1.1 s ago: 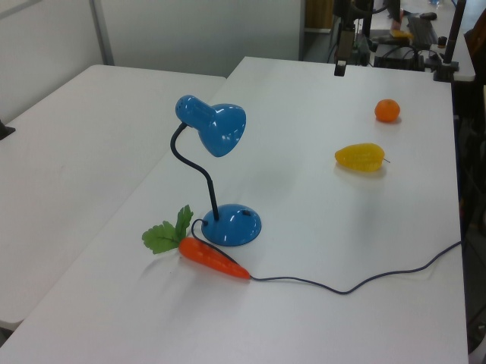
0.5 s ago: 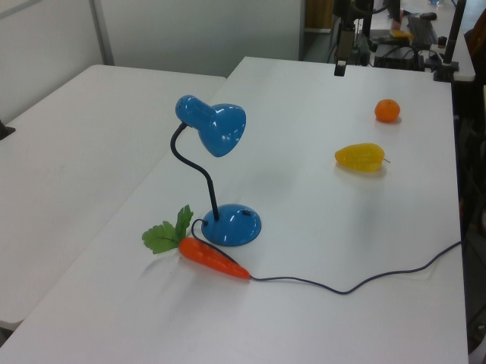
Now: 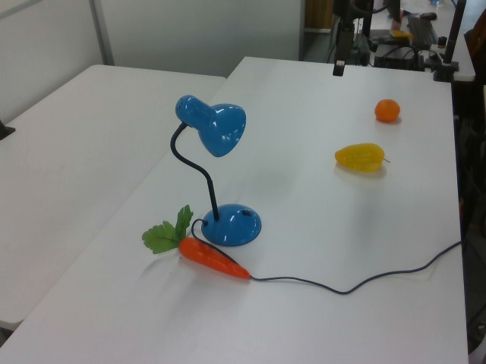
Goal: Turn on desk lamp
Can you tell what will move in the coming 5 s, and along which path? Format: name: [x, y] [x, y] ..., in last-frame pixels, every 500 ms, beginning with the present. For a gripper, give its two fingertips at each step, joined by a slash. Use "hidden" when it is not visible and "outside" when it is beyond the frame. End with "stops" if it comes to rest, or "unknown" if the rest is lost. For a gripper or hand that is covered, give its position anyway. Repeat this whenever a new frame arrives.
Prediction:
gripper: [339, 63]/[338, 75] [338, 71]/[337, 76] [336, 76]/[336, 77] [336, 80]/[336, 80] [321, 103]/[321, 103] [297, 127]/[297, 127] [273, 156]/[273, 156] [263, 176]/[263, 176] [253, 192]/[253, 192] [244, 202]/[244, 203] [242, 209]/[242, 209]

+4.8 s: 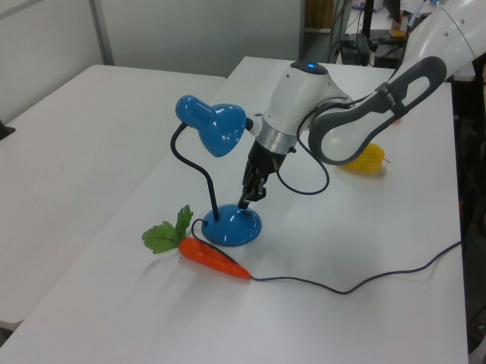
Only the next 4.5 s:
gripper: [242, 207]/[242, 207] [242, 209]/[242, 209] [243, 210]/[243, 210] [243, 210]/[243, 210] [242, 211]/[242, 211] [242, 209]/[242, 209] [272, 187]/[272, 188] [302, 151]/[307, 164] [335, 107]/[339, 122] [358, 75]/[355, 88]

